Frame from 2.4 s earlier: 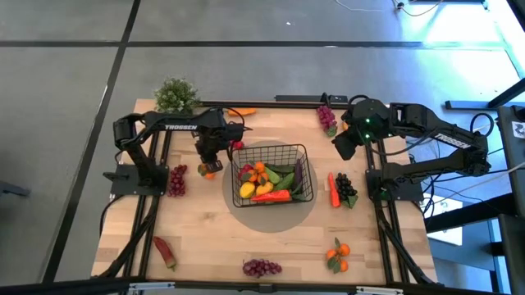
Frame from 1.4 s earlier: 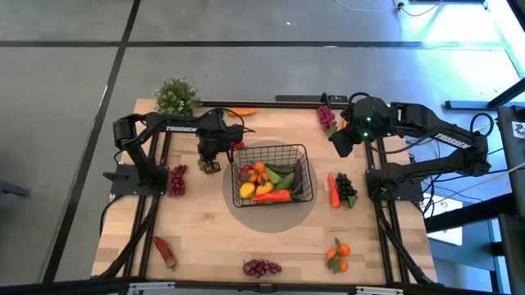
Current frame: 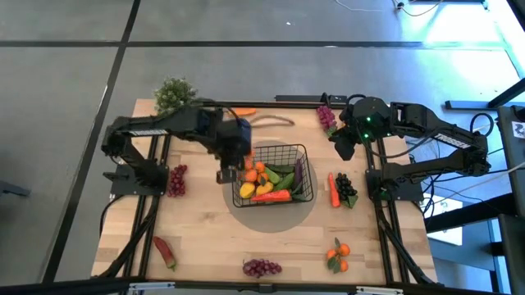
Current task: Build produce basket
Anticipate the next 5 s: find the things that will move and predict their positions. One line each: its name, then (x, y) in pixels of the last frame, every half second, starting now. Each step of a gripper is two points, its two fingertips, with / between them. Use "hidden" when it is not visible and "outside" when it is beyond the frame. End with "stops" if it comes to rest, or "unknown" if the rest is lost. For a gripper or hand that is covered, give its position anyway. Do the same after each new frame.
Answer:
tangerine cluster with leaves: (243, 161) (251, 176) (251, 179) stops
robot's left gripper: (240, 163)/(240, 163) (245, 176)/(245, 176) (242, 179)/(242, 179) (241, 177)/(241, 180) (238, 174)/(239, 178) (242, 156)/(243, 160) (238, 167)/(238, 171) (235, 176)/(236, 181) stops
robot's right gripper: (329, 139)/(332, 135) (329, 140)/(331, 136) (329, 141)/(331, 137) (329, 141)/(331, 137) (335, 143)/(336, 138) (350, 187)/(349, 182) (347, 214)/(349, 210) (345, 241)/(348, 237) (336, 252)/(340, 248) (336, 255)/(339, 251) (336, 254)/(338, 252)

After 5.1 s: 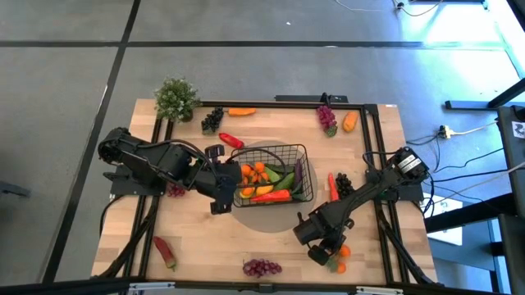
tangerine cluster with leaves: (338, 257) (343, 259) (334, 247) (289, 202) (261, 183) (261, 188) stops
robot's left gripper: (235, 177)/(235, 182) (235, 177)/(235, 182) (235, 178)/(236, 182) (235, 177)/(236, 182) (226, 166)/(228, 170) (224, 160)/(226, 164) (220, 159)/(222, 163) (211, 172)/(213, 175) (189, 206)/(193, 208) (171, 235)/(175, 236) (167, 240)/(171, 241)
robot's right gripper: (336, 253)/(337, 252) (340, 253)/(340, 253) (343, 244)/(343, 244) (298, 188)/(298, 188) (273, 177)/(273, 177) (266, 187)/(266, 186) (268, 185)/(267, 181) (271, 175)/(270, 170) (287, 157)/(287, 151) (295, 180)/(293, 175) (284, 189)/(281, 184)

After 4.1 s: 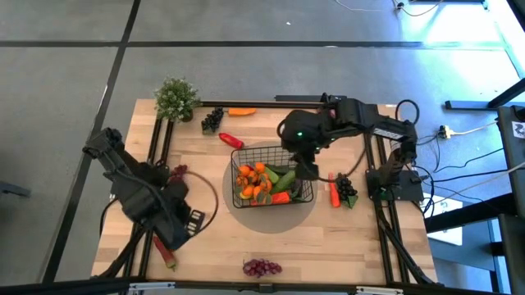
dark red chili pepper: (165, 252) (165, 252) (165, 252) (165, 252) (165, 252) (165, 252) hidden hidden hidden hidden (194, 215)
robot's left gripper: (182, 212)/(186, 214) (171, 237)/(175, 238) (165, 241)/(169, 242) (165, 247)/(169, 248) (160, 249)/(166, 248) (158, 253)/(171, 250) (159, 252)/(171, 249) (163, 251)/(172, 248) (177, 231)/(183, 231) (186, 219)/(192, 220) (190, 216)/(196, 218)
robot's right gripper: (290, 160)/(290, 154) (293, 186)/(290, 181) (282, 189)/(279, 184) (277, 188)/(274, 183) stops

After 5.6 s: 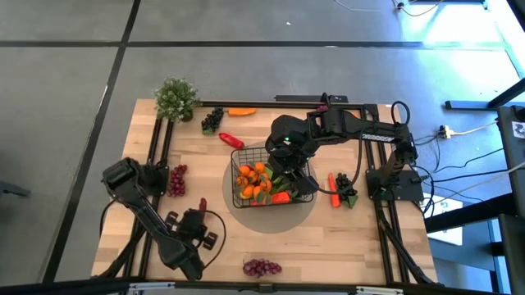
dark red chili pepper: (199, 213) (203, 208) (226, 184) (261, 169) (276, 166) (284, 164) (284, 162) stops
robot's left gripper: (195, 215)/(201, 217) (199, 211)/(203, 216) (222, 188)/(224, 194) (256, 167)/(256, 173) (278, 158)/(276, 164) (282, 161)/(281, 166) (282, 159)/(281, 164) stops
robot's right gripper: (276, 188)/(272, 182) (273, 187)/(270, 182) (276, 164)/(275, 158) (300, 140)/(300, 133) (308, 134)/(309, 127) (310, 129)/(312, 123) stops

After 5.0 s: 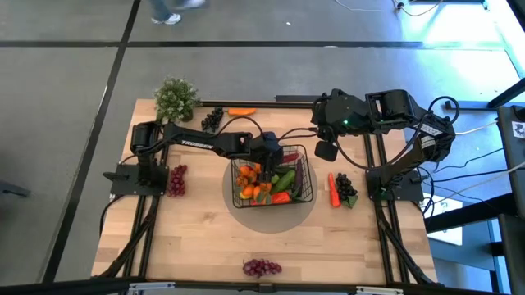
robot's left gripper: (280, 157)/(279, 164) (280, 158)/(280, 165) (281, 157)/(281, 166) (282, 152)/(281, 164) (269, 153)/(270, 165) (257, 141)/(261, 152) (241, 132)/(244, 144) (243, 131)/(244, 143) (240, 119)/(241, 131) (234, 107)/(237, 118) (234, 107)/(237, 118)
robot's right gripper: (309, 129)/(311, 123) (309, 129)/(311, 123) (309, 129)/(311, 123) (309, 129)/(311, 123) (309, 129)/(311, 122) (315, 119)/(318, 114) (329, 102)/(334, 101) (334, 103)/(339, 104) (337, 96)/(341, 97) stops

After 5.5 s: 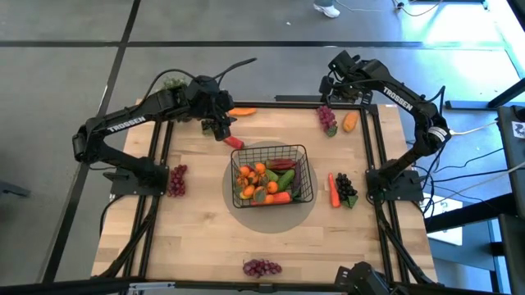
robot's right gripper: (337, 97)/(342, 98) (340, 102)/(345, 105) (338, 99)/(352, 107) (343, 97)/(359, 102) (340, 105)/(356, 108) (347, 113)/(362, 117) (344, 113)/(358, 119) (342, 120)/(355, 126) stops

